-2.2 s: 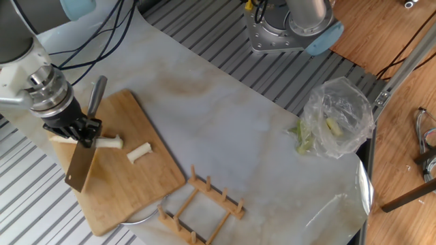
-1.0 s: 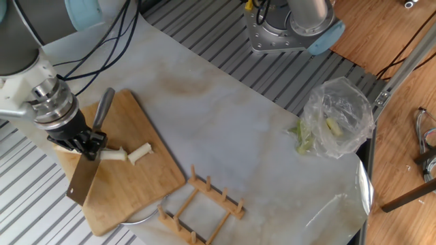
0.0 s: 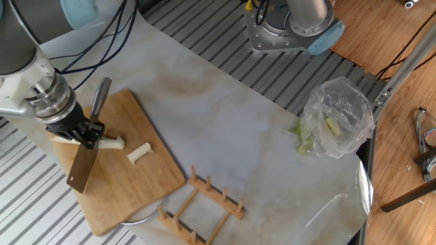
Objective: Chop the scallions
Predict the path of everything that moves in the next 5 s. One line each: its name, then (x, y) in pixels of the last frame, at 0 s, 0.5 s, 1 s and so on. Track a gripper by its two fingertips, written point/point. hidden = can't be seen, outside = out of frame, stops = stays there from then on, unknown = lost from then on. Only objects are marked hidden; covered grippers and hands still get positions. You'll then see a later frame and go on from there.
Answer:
steel cleaver: (89, 140) (89, 139) (90, 140) (87, 147) (86, 150) (86, 147) (86, 144) (86, 143) (87, 140) (89, 134) (92, 137)
long white scallion stalk: (90, 142) (90, 141) (90, 141) (88, 149) (88, 151) (88, 148) (88, 145) (88, 144) (89, 142) (92, 137) (94, 138)
green-tipped scallion piece: (111, 144) (112, 142) (112, 143) (110, 151) (110, 154) (109, 151) (109, 147) (109, 146) (110, 144) (113, 140) (116, 142)
gripper: (93, 148)/(92, 148) (92, 143)/(92, 143) (93, 152)/(93, 152) (90, 153)/(90, 153) (92, 160)/(91, 160) (90, 152)/(89, 152) (90, 149)/(89, 149) (91, 147)/(90, 147) (90, 141)/(89, 141) (93, 140)/(92, 140) (95, 143)/(95, 143)

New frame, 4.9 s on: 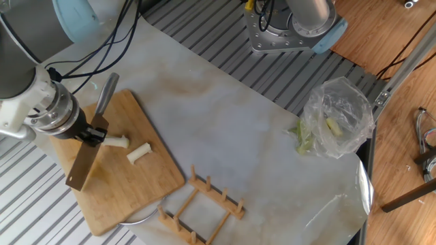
steel cleaver: (92, 136) (93, 140) (91, 141) (90, 143) (86, 145) (83, 146) (84, 146) (85, 146) (86, 148) (87, 148) (86, 144)
green-tipped scallion piece: (116, 142) (117, 142) (116, 143) (114, 145) (111, 146) (109, 148) (110, 148) stops
gripper: (95, 143)/(94, 142) (98, 147)/(97, 147) (99, 146)/(99, 146) (95, 148)/(94, 148) (89, 149)/(89, 149) (87, 152)/(87, 151) (90, 154)/(89, 154) (90, 151)/(89, 151) (91, 154)/(91, 154) (94, 155)/(93, 155) (87, 149)/(86, 149)

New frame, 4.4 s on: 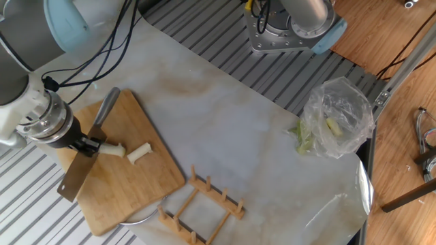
steel cleaver: (87, 149) (86, 145) (86, 141) (86, 137) (89, 134) (90, 132) (93, 134) (95, 137) stops
gripper: (94, 156)/(93, 156) (89, 151)/(88, 150) (87, 148)/(86, 148) (90, 142)/(90, 142) (93, 138)/(92, 138) (93, 137)/(93, 136) (97, 137)/(97, 137) (99, 143)/(98, 143) stops

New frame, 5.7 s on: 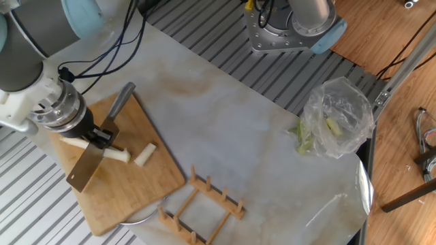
steel cleaver: (99, 141) (98, 141) (95, 140) (92, 139) (92, 145) (91, 151) (91, 152) (90, 152) (91, 150) (92, 148) (93, 146)
gripper: (103, 145)/(102, 145) (101, 148)/(101, 148) (98, 146)/(98, 146) (96, 143)/(95, 142) (96, 149)/(96, 149) (96, 155)/(96, 154) (94, 161)/(94, 161) (94, 156)/(94, 156) (97, 151)/(97, 151) (100, 150)/(100, 149) (96, 155)/(95, 154)

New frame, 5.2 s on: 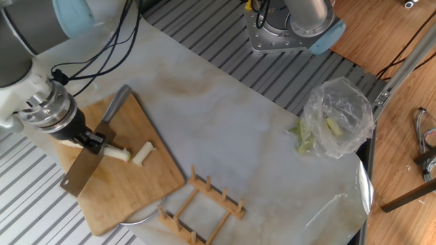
steel cleaver: (93, 145) (89, 149) (86, 151) (83, 146) (79, 137) (73, 131) (64, 123) (65, 121) (68, 121) (71, 122) (74, 124)
long white scallion stalk: (96, 148) (88, 146) (83, 144) (83, 142) (84, 139) stops
gripper: (95, 154)/(94, 154) (92, 157)/(92, 157) (90, 156)/(90, 156) (89, 152)/(89, 152) (84, 141)/(84, 141) (76, 136)/(76, 136) (68, 127)/(67, 127) (66, 126)/(66, 125) (72, 128)/(71, 128) (77, 125)/(77, 125) (80, 126)/(79, 126)

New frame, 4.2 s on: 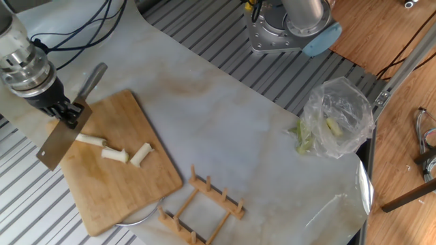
steel cleaver: (69, 121) (72, 123) (75, 124) (76, 125) stops

